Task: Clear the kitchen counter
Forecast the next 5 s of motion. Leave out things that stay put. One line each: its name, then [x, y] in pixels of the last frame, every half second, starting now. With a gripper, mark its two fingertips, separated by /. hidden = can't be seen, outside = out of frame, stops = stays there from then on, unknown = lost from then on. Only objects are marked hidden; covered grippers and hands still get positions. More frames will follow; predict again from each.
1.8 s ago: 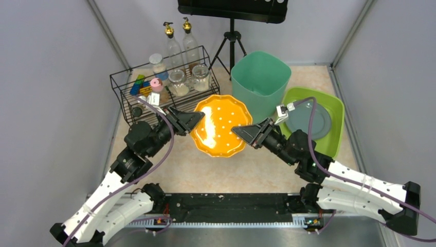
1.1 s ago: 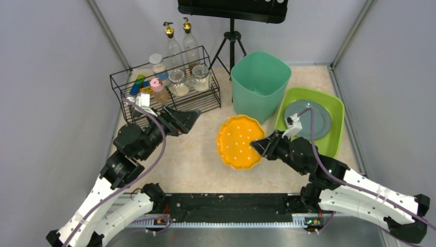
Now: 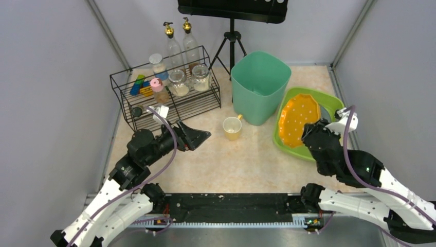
orange dotted plate: [300, 121] [303, 123] [310, 122] [312, 120] [311, 116] [310, 116] stops
robot's left gripper: [199, 132]/[210, 132] [201, 135]/[212, 135] [201, 136]/[212, 137] [204, 138]/[215, 137] [207, 138]/[218, 137] [207, 138]/[218, 137] [207, 139]/[219, 138] [207, 139]/[218, 139] [205, 140]/[215, 140] [203, 140]/[214, 141] [203, 143]/[215, 143]
robot's right gripper: [308, 124]/[312, 125] [306, 122]/[309, 124] [319, 125]/[322, 128] [318, 125]/[319, 128] [317, 121]/[317, 124] [313, 123]/[314, 128] [312, 124]/[315, 131] [311, 125]/[315, 132] [311, 129]/[315, 136] [310, 126]/[315, 133] [277, 119]/[285, 123]

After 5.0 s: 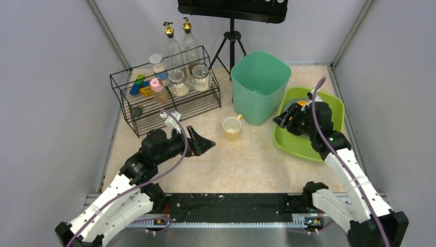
yellow mug: [232, 128] [232, 128] [232, 128] [232, 128] [230, 130] [229, 132] [240, 134] [266, 133] [283, 133] [287, 135] [289, 135]
teal plastic bin: [260, 87] [260, 87] [253, 81] [253, 81] [259, 82] stops
robot's left gripper: [202, 143]/[214, 143] [196, 143]/[210, 141] [193, 144]/[208, 142] [195, 145]/[210, 143] [195, 145]/[210, 143] [195, 145]/[210, 143] [197, 144]/[211, 142] [198, 144]/[212, 142] [200, 144]/[214, 143] stops
robot's right gripper: [274, 119]/[282, 123] [248, 124]/[257, 126] [235, 122]/[244, 123] [233, 125]/[241, 126] [236, 128]/[238, 128] [238, 132]/[238, 132] [246, 132]/[246, 132] [277, 134]/[278, 134] [307, 131]/[308, 131] [302, 139]/[302, 139] [298, 135]/[301, 136]

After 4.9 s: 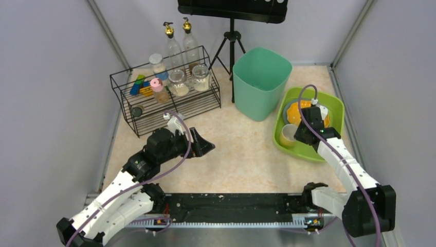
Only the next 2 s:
robot's left gripper: [201, 147]/[214, 145] [201, 147]/[215, 146] [198, 142]/[213, 140] [191, 126]/[209, 125] [188, 118]/[207, 119]
robot's right gripper: [299, 136]/[300, 136] [290, 131]/[305, 137] [287, 108]/[307, 114] [258, 97]/[278, 96] [243, 100]/[262, 95]

